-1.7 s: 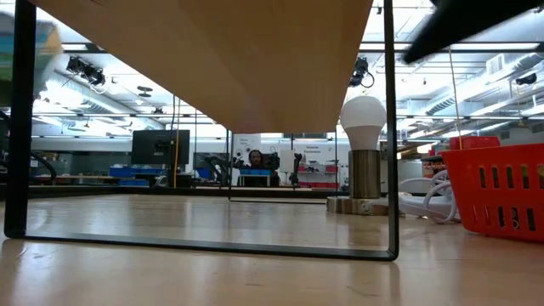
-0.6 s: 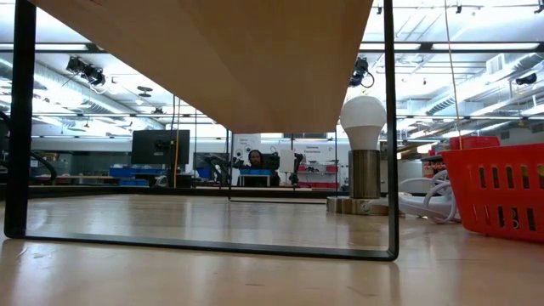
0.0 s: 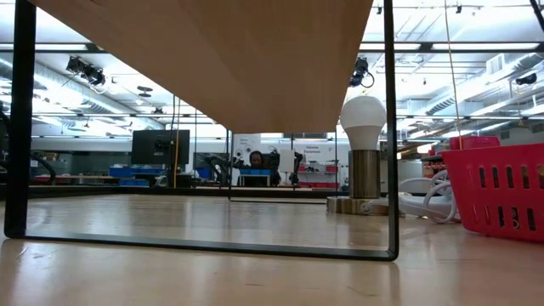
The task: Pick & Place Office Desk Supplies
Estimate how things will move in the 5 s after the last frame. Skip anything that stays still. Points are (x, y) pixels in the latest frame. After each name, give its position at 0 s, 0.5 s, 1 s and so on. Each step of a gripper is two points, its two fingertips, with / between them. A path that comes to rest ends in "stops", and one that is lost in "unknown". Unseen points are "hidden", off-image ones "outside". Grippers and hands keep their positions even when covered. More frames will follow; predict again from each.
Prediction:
Crayola marker box: hidden hidden hidden hidden (408, 0) hidden hidden hidden hidden (495, 82) (495, 99)
robot's left gripper: outside outside outside outside outside (168, 20)/(166, 18) (169, 29)/(168, 27) (169, 24)/(168, 22) (169, 15)/(168, 13) stops
robot's right gripper: outside outside outside outside outside outside/(433, 6) outside outside outside/(483, 5) (488, 101)/(478, 102) (487, 111)/(475, 114)

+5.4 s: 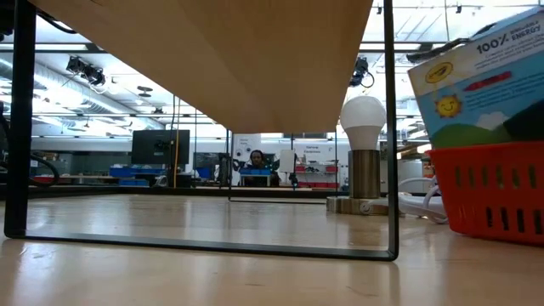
Crayola marker box: (498, 112) (496, 90) (499, 97) (512, 105) (527, 112) (527, 112) (526, 115) (520, 124) (520, 125) (519, 132) (515, 144)
red plastic basket: (512, 192) (518, 192) (520, 193) (520, 193) (520, 193) (520, 193) (521, 193) (525, 192) stops
robot's right gripper: (511, 130)/(476, 146) (474, 35)/(454, 58) (481, 31)/(455, 58) (461, 27)/(437, 59) outside outside (492, 27)/(492, 27) (484, 23)/(484, 23) (522, 6)/(522, 6) (532, 60)/(532, 60) (529, 86)/(529, 86)

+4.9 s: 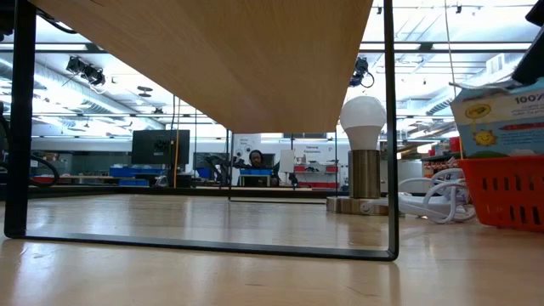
Crayola marker box: (513, 144) (524, 144) (537, 150) stops
red plastic basket: (527, 192) (537, 191) (542, 191) stops
robot's left gripper: (169, 19)/(169, 17) (169, 19)/(168, 17) (169, 19)/(169, 17) (169, 19)/(168, 17) (169, 18)/(168, 16) (173, 27)/(170, 25) (174, 32)/(172, 30) (181, 45)/(180, 43) (186, 54)/(186, 53) stops
robot's right gripper: (527, 83)/(527, 83) (536, 85)/(536, 85) outside outside (453, 39)/(453, 39) (392, 79)/(394, 76) (388, 116)/(385, 114) (400, 155)/(392, 154) (400, 174)/(388, 172) (403, 186)/(392, 185) (409, 194)/(396, 193)

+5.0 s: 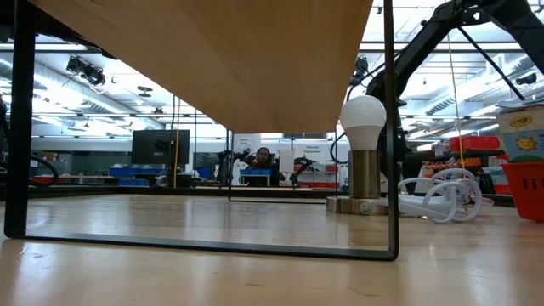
small yellow and white item: hidden hidden (407, 172) (439, 133) (494, 100) (539, 75) hidden hidden hidden hidden hidden
robot's right gripper: (409, 194)/(396, 193) (406, 195)/(404, 195) (392, 170)/(392, 170) (433, 123)/(433, 123) (498, 93)/(498, 93) outside outside outside outside outside outside

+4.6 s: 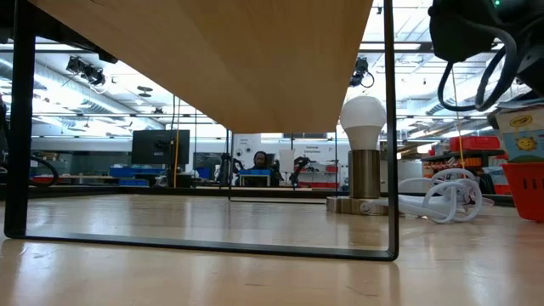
wooden shelf with black metal legs: (238, 110) (238, 110) (238, 110) (238, 110) (238, 110) (238, 110) (237, 110) (229, 112) (220, 114) stops
robot's right gripper: outside outside outside outside outside (485, 78)/(478, 88) outside outside outside outside outside

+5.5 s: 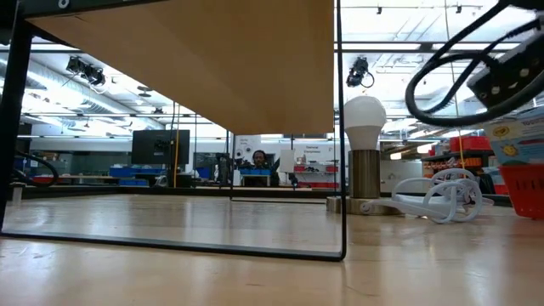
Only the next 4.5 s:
Crayola marker box: (529, 151) (516, 157) (523, 155) (512, 135) (496, 111) (479, 86) (446, 61) (409, 34) hidden hidden
red plastic basket: (541, 191) (535, 191) (541, 188) (535, 168) (525, 143) (515, 119) (492, 98) (464, 77) (459, 60) (459, 43)
robot's right gripper: outside outside outside outside outside outside/(542, 91) (449, 62)/(447, 63) (450, 32)/(448, 32) (511, 0)/(507, 1) outside

